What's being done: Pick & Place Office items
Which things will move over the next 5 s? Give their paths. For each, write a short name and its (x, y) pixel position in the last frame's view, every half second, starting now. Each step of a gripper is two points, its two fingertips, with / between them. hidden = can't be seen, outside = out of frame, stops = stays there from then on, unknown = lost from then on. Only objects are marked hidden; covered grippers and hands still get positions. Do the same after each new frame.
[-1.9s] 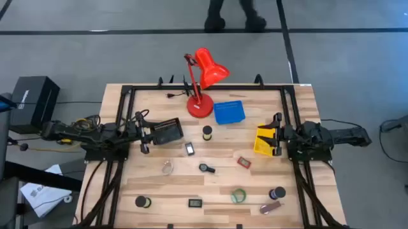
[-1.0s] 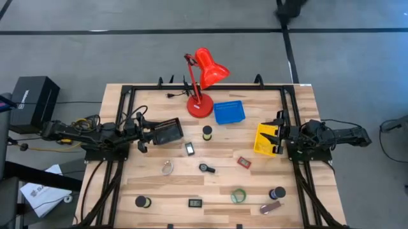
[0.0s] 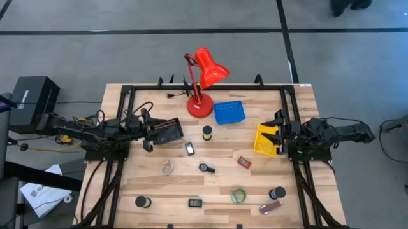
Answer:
small red digital thermometer: (244, 163) (244, 163) (244, 163) (244, 163) (244, 163) (244, 163) (244, 163) (244, 163) (245, 163) (248, 159) (254, 153)
robot's right gripper: (261, 133)/(260, 125) (244, 154)/(244, 146) (242, 165)/(245, 156) (250, 165)/(252, 155) (243, 164)/(245, 154) (241, 163)/(245, 155) (240, 167)/(244, 159) (241, 167)/(244, 159) (242, 165)/(244, 159) (240, 162)/(242, 156) (256, 146)/(258, 139)

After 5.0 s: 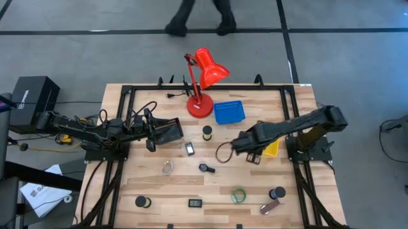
small red digital thermometer: (254, 153) (259, 145) (264, 138) stops
robot's left gripper: (170, 121)/(171, 127) (170, 121)/(171, 127) (170, 121)/(171, 127) (170, 121)/(171, 127) (170, 121)/(171, 127) (169, 120)/(170, 126) (163, 113)/(164, 121) stops
robot's right gripper: (256, 146)/(258, 139) (264, 140)/(267, 135) (263, 138)/(268, 132) (264, 140)/(269, 133) (264, 138)/(270, 130) (269, 160)/(273, 151) (278, 188)/(276, 176) (280, 193)/(278, 181) (276, 197)/(276, 186) stops

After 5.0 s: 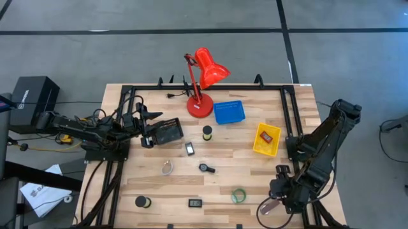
robot's left gripper: (162, 113)/(164, 121) (163, 113)/(164, 121) (163, 113)/(164, 121) (166, 116)/(166, 123) (180, 138)/(180, 144) (187, 143)/(187, 151) (185, 140)/(185, 148) stops
robot's right gripper: (278, 199)/(275, 188) (278, 198)/(274, 186) (273, 194)/(270, 183) (273, 195)/(271, 184) (272, 197)/(271, 186) (276, 200)/(273, 189) (279, 202)/(273, 189) (281, 202)/(274, 190) (275, 203)/(268, 191) (276, 203)/(269, 192) (279, 202)/(271, 191)

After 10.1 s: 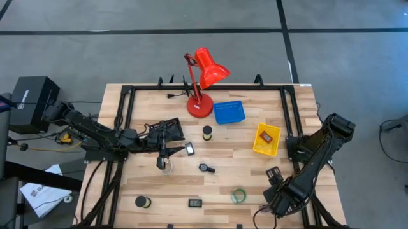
robot's right gripper: (279, 194)/(275, 186) (277, 193)/(272, 185) (267, 188)/(262, 179) (252, 158)/(246, 151) (246, 123)/(243, 116) (242, 109)/(240, 102) (239, 109)/(236, 102) (240, 110)/(237, 103) (241, 109)/(239, 100) (248, 107)/(247, 98) (240, 146)/(236, 138)

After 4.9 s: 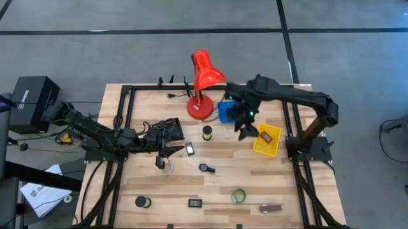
robot's left gripper: (185, 139)/(184, 146) (184, 145)/(183, 152) (182, 157)/(180, 164) (191, 148)/(192, 154) (193, 144)/(194, 150) (195, 134)/(196, 141) (202, 133)/(202, 141) (211, 154)/(210, 161) (176, 169)/(179, 175) (164, 169)/(167, 175) (166, 171)/(166, 173)
robot's right gripper: (239, 139)/(236, 131) (245, 164)/(238, 154) (247, 165)/(242, 154) (239, 142)/(237, 131) (230, 136)/(229, 125) (237, 141)/(235, 129) (232, 145)/(230, 133) (227, 143)/(225, 132) (228, 145)/(226, 134) (228, 145)/(227, 134) (231, 142)/(230, 132)

